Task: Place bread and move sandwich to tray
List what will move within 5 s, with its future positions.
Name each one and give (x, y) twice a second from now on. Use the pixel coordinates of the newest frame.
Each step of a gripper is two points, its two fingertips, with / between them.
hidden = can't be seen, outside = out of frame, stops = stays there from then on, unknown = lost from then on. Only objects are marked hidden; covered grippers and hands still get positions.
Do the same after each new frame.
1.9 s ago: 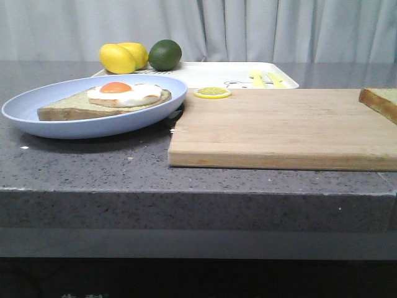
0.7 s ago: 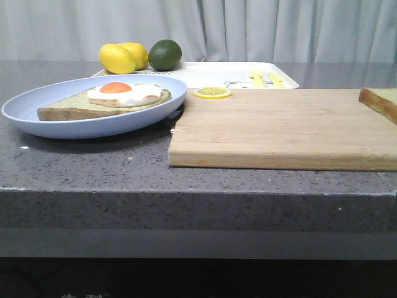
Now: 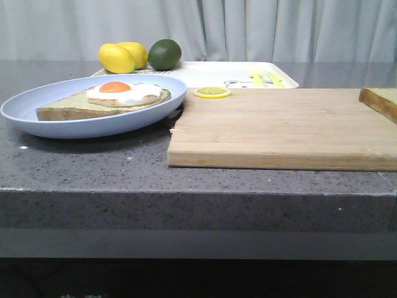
plain bread slice: (385, 102) (385, 102) (385, 102) (385, 102) (385, 102) (385, 102) (383, 102) (381, 103) (379, 100) (378, 89) (249, 8)

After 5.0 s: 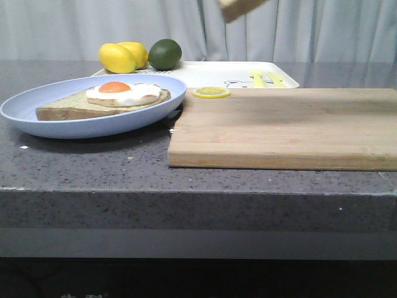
plain bread slice: (243, 5) (42, 6) (68, 61) (89, 83) (100, 81) stops
robot's left gripper: outside outside outside outside outside outside outside outside outside outside outside/(42, 95)
robot's right gripper: outside outside (128, 42)/(133, 50) (155, 66)/(159, 73) (158, 57)/(172, 82) (203, 14)/(220, 43) (345, 10)/(345, 10) outside outside outside outside

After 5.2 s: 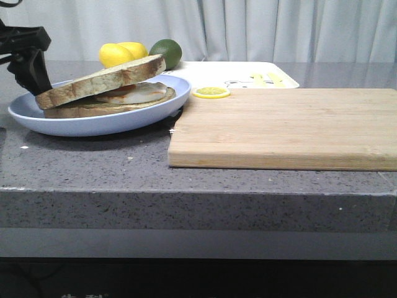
plain bread slice: (102, 81) (102, 81) (104, 78) (119, 40) (152, 14) (175, 28) (178, 40) (182, 50) (186, 55) stops
light blue plate: (99, 106) (99, 106) (101, 103) (114, 63) (149, 35) (174, 45) (178, 57) (182, 66) (184, 72) stops
bread slice with fried egg: (110, 102) (110, 102) (112, 99) (122, 65) (156, 36) (179, 47) (183, 57) (186, 64) (189, 68) stops
robot's left gripper: outside/(45, 104) (12, 121)/(40, 116) (31, 111)/(35, 109) (38, 28)/(40, 27) (96, 23)/(98, 22) (129, 52)/(130, 51) (133, 64)/(135, 64) (136, 70)/(139, 67) (127, 61)/(143, 49) (130, 33)/(131, 32) outside

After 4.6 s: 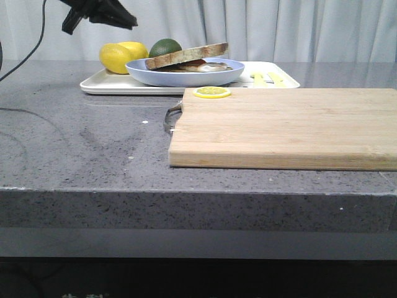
robot's left gripper: (136, 26)/(136, 26) outside outside outside outside outside outside outside outside outside outside

